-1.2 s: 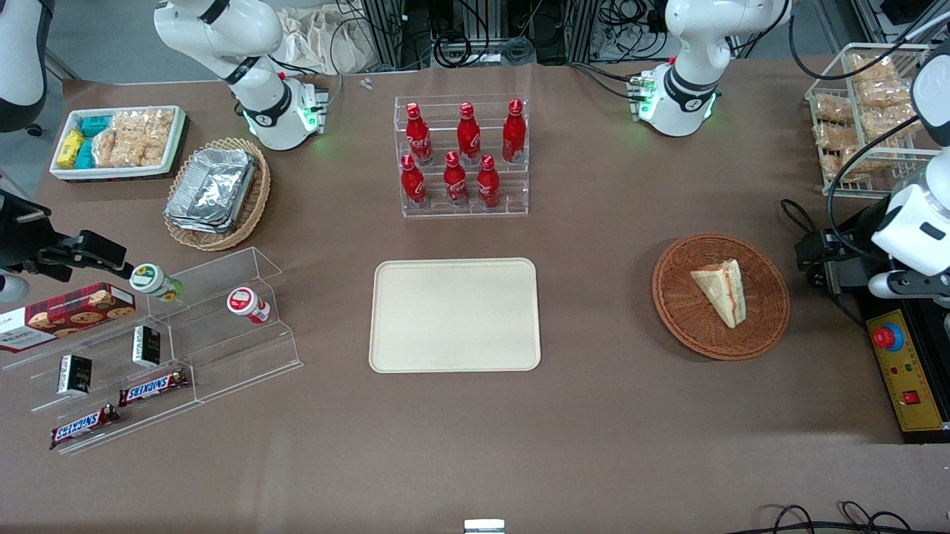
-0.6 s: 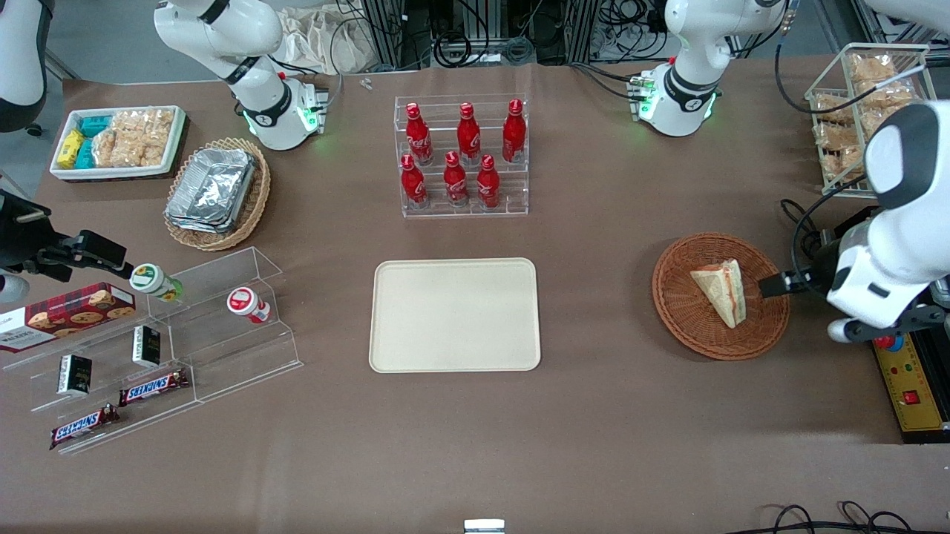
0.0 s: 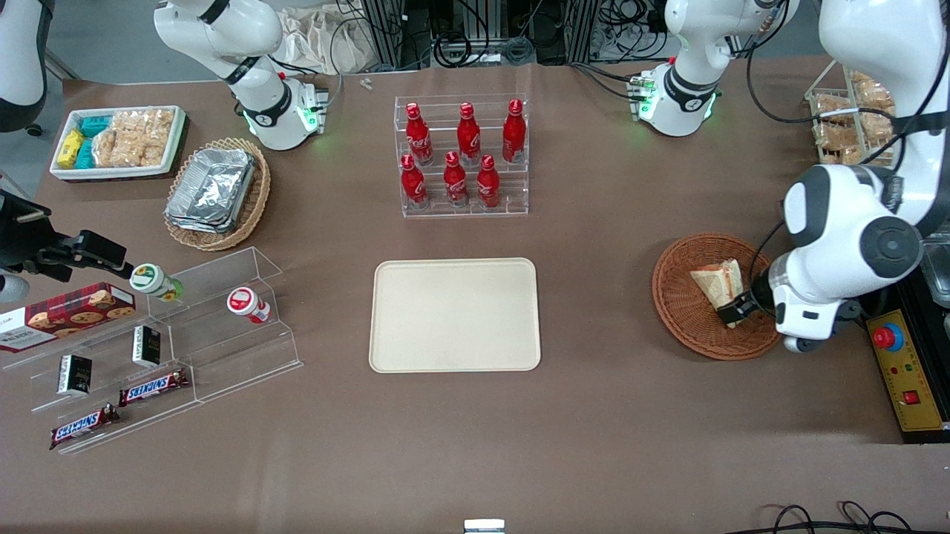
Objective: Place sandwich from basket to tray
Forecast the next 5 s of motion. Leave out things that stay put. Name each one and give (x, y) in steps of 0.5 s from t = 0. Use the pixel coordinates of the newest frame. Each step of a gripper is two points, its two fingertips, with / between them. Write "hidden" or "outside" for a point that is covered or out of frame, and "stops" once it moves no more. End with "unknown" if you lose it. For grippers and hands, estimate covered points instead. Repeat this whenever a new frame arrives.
triangular wrapped sandwich: (721, 291) (721, 291) (721, 291) (721, 291) (721, 291) (723, 293) (725, 295) (683, 306) (625, 322) (573, 335) hidden
gripper: (724, 314)/(759, 289) (708, 295)/(739, 271) (708, 290)/(739, 266) (710, 288)/(741, 264) (717, 289)/(750, 264) (711, 284)/(742, 261) (717, 281)/(727, 273) (749, 279)/(756, 274) (715, 288)/(723, 284) (564, 312)/(571, 310) (519, 304)/(526, 303)

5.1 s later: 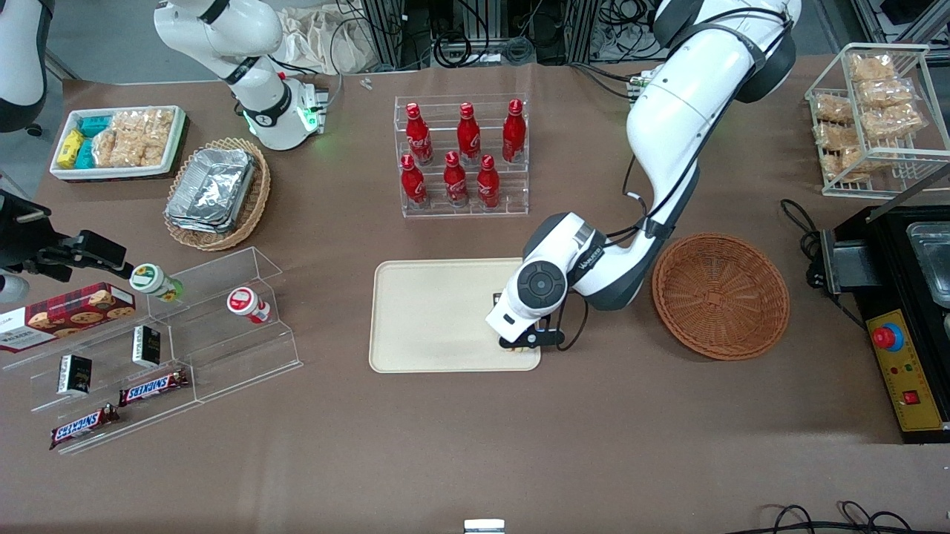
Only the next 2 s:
gripper: (520, 303)/(526, 303) (510, 303)/(531, 300) (512, 323)/(555, 315) (649, 327)/(697, 308) (755, 292)/(810, 280)

